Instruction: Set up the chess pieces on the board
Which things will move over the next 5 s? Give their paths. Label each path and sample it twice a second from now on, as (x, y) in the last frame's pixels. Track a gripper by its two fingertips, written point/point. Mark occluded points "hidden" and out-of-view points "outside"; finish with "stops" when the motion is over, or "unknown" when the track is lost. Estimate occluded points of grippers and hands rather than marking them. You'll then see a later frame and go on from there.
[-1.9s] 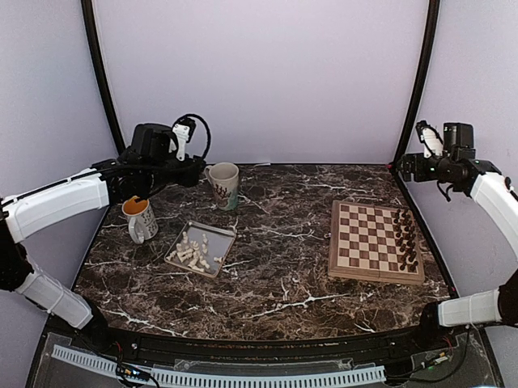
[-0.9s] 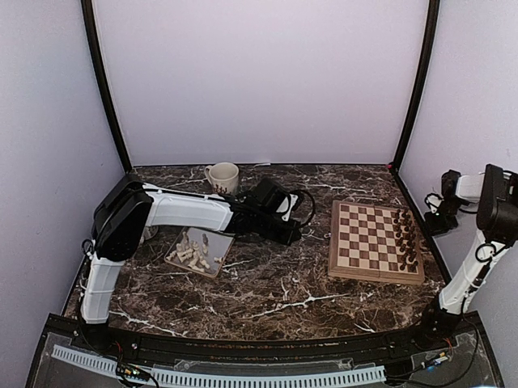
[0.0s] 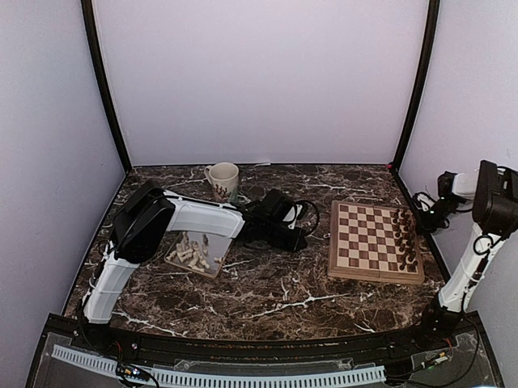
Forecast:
wooden chessboard: (375, 241) (357, 245) (340, 251) stops
metal tray: (201, 248) (201, 248) (201, 248) (201, 248) (201, 248) (201, 248) (201, 248) (201, 248) (201, 249) (204, 255) (212, 267)
white pawn: (205, 238) (205, 238) hidden (205, 238) (205, 238) (205, 238) (205, 238) (205, 238) (205, 239) (208, 244) (215, 256)
tall white chess piece: (197, 248) (197, 248) (197, 248) (197, 248) (197, 248) (197, 248) (197, 248) (197, 248) (197, 248) (201, 255) (210, 268)
robot's left gripper: (305, 246)/(305, 246) (300, 250)/(300, 250) (275, 255)/(275, 255) (267, 243)/(267, 243) (209, 188)/(240, 197) (171, 207)/(201, 218) (174, 201)/(190, 205) (179, 217)/(189, 220) (183, 227)/(190, 228) (184, 238)/(190, 239) (192, 251)/(199, 252)
robot's right gripper: (414, 232)/(415, 232) (396, 231)/(396, 231) (378, 233)/(378, 233) (379, 228)/(380, 228) (375, 151)/(397, 142) (342, 195)/(351, 179) (341, 206)/(349, 187) (341, 205)/(353, 186) (341, 208)/(353, 188) (340, 213)/(351, 193) (337, 217)/(348, 198)

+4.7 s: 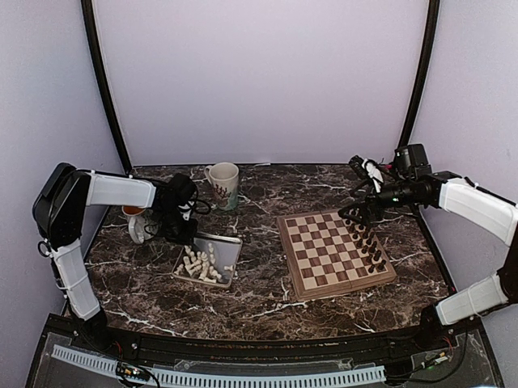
metal tray: (207, 259) (217, 274) stops
white pawn: (210, 248) (218, 262) (219, 264) (219, 264) (219, 264) (219, 264) (219, 264) hidden hidden hidden (219, 264)
tall white chess piece: (205, 259) (215, 275) stops
robot's left gripper: (186, 243)/(193, 244) (191, 261)/(198, 261) (168, 230)/(200, 233) (177, 179)/(208, 187) (178, 165)/(209, 172) (182, 166)/(194, 166) stops
robot's right gripper: (339, 214)/(350, 194) (336, 218)/(347, 199) (337, 211)/(350, 193) (327, 172)/(341, 155) (269, 228)/(272, 213) (235, 266)/(235, 257) (228, 273)/(228, 263) (223, 274)/(224, 263) (222, 277)/(223, 269) (223, 278)/(223, 273) (229, 274)/(230, 271)

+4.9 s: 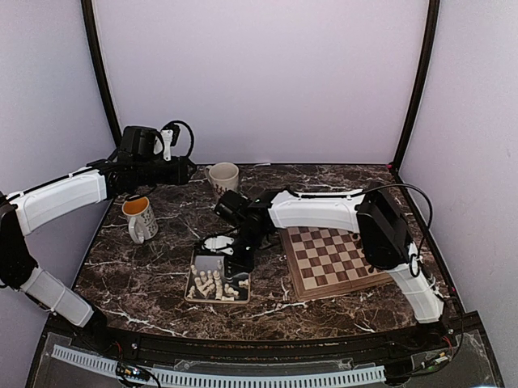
robot's left gripper: (182, 168)/(196, 168) (182, 168)/(197, 168) (185, 172)/(199, 172) (186, 176)/(200, 177) (186, 176)/(201, 177) (186, 176)/(201, 177) (186, 176)/(201, 177) (186, 176)/(201, 177) (190, 179)/(203, 181) (223, 223)/(233, 228) (213, 254)/(223, 258)
robot's right gripper: (228, 276)/(228, 273) (245, 256)/(246, 254) (296, 236)/(297, 234) (303, 219)/(305, 217) (301, 221)/(302, 219) (300, 218)/(302, 216) (300, 219)/(302, 216) (300, 222)/(304, 218) (305, 200)/(311, 193) (323, 234)/(327, 226) (320, 226)/(324, 217)

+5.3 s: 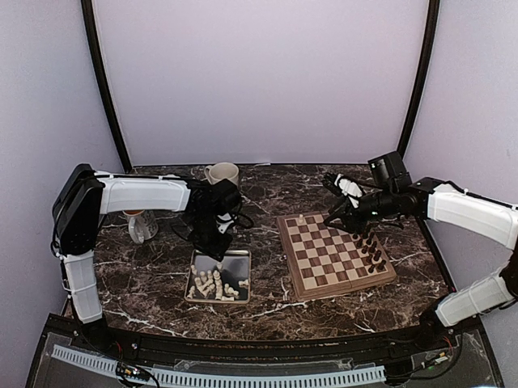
white pawn: (219, 264) (219, 264) (219, 264) hidden hidden hidden hidden (295, 246) stops
robot's left gripper: (213, 256)/(221, 260) (213, 265)/(220, 269) (219, 263)/(222, 264) (264, 242)/(266, 244) (289, 241)/(291, 243) (293, 242)/(297, 246) (292, 237)/(300, 243) (221, 182)/(235, 190) (212, 183)/(227, 192) stops
robot's right gripper: (325, 223)/(330, 213) (328, 221)/(333, 211) (329, 222)/(334, 212) (342, 211)/(347, 203) (346, 208)/(353, 200) (346, 209)/(352, 200) (345, 211)/(351, 202) (314, 225)/(318, 214) (296, 242)/(299, 232) (291, 246)/(293, 239) (293, 245)/(294, 242)

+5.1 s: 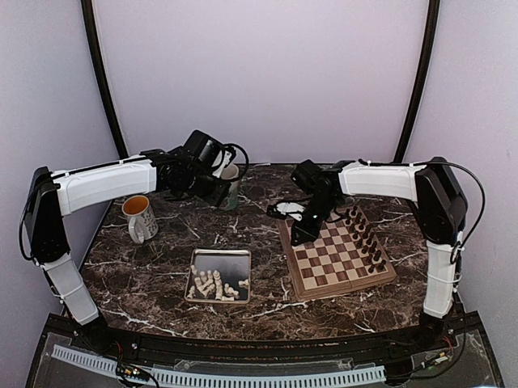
white pawn: (295, 244) (303, 231) stops
tall white chess piece: (217, 277) (217, 277) (217, 277) (217, 277) (217, 277) (217, 277) (217, 277) (218, 276) (223, 271) (227, 267) (261, 239)
robot's left gripper: (212, 186)/(227, 194) (213, 186)/(228, 194) (214, 188)/(228, 197) (214, 188)/(228, 196) (215, 190)/(229, 198) (215, 189)/(229, 198) (207, 224)/(219, 230) (206, 264)/(217, 272) (211, 273)/(220, 279) (226, 260)/(230, 263) (259, 234)/(264, 237)
robot's right gripper: (293, 244)/(294, 242) (305, 228)/(306, 226) (304, 222)/(305, 220) (303, 225)/(304, 223) (302, 227)/(305, 222) (310, 217)/(315, 211) (326, 233)/(330, 228) (324, 226)/(328, 221) stops

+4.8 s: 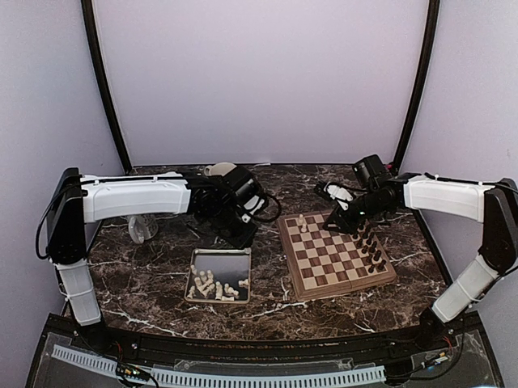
tall white chess piece: (247, 247) (279, 236) (293, 237) (300, 240) stops
robot's left gripper: (245, 241)/(250, 244) (278, 229)/(283, 231) (293, 239)/(297, 241) (297, 237)/(302, 239) (296, 235)/(305, 239) (289, 228)/(300, 235) (221, 210)/(234, 218) (196, 256)/(205, 262) (205, 268)/(215, 275) (208, 269)/(217, 276) (209, 269)/(219, 276)
robot's right gripper: (325, 227)/(328, 221) (329, 220)/(333, 214) (330, 219)/(334, 213) (330, 219)/(334, 213) (330, 219)/(335, 213) (329, 219)/(334, 213) (320, 231)/(323, 225) (309, 248)/(311, 242) (306, 250)/(307, 246) (303, 252)/(305, 248) (302, 254)/(303, 249)

